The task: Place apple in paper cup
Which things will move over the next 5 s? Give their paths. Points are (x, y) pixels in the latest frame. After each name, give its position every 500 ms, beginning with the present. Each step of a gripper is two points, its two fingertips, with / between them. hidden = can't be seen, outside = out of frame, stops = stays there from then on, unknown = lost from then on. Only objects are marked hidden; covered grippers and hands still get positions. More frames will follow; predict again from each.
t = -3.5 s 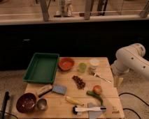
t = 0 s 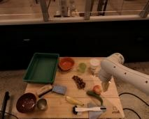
red apple: (97, 90) (97, 90) (97, 90) (97, 90) (97, 90) (97, 90) (97, 90) (95, 88) (97, 88) (98, 86) (100, 83)
robot's right gripper: (104, 91)/(95, 76) (103, 92)/(93, 78) (102, 92)/(93, 78) (102, 92)/(93, 78) (103, 93)/(93, 79) (103, 93)/(94, 79) (102, 94)/(93, 81) (99, 93)/(93, 85) (98, 89)/(97, 88) (101, 87)/(101, 86) (103, 85)/(103, 84)

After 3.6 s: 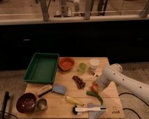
red apple: (95, 88) (97, 88) (99, 85) (100, 83) (102, 80) (103, 78) (104, 75) (102, 74) (101, 72) (99, 71) (97, 69)
robot's right gripper: (99, 93)/(94, 86) (98, 88)/(98, 88) (102, 87)/(101, 86) (103, 84)/(103, 83) (105, 81)/(104, 80) (104, 78)/(103, 77) (103, 74)/(102, 73) (101, 72)/(100, 71) (99, 69)/(99, 68) (98, 67)/(98, 66) (97, 64)/(96, 63)

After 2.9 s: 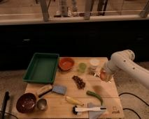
red apple: (104, 76) (103, 74) (101, 73) (99, 71) (97, 70) (96, 68) (94, 66) (92, 65) (91, 63) (89, 62) (87, 60)
robot's right gripper: (103, 75)/(102, 74) (101, 72)/(101, 71) (99, 70)/(99, 69) (99, 67)/(98, 67) (97, 65)/(97, 64) (95, 63)/(95, 62) (94, 62)/(93, 61) (92, 61)/(92, 60) (90, 60)/(90, 59) (87, 60)/(87, 59) (86, 59)/(86, 58)

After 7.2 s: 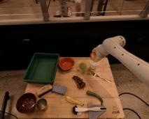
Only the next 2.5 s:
red apple: (95, 56) (94, 59) (94, 62) (94, 64) stops
robot's right gripper: (95, 63)/(93, 49) (97, 63)/(95, 48) (99, 62)/(97, 47) stops

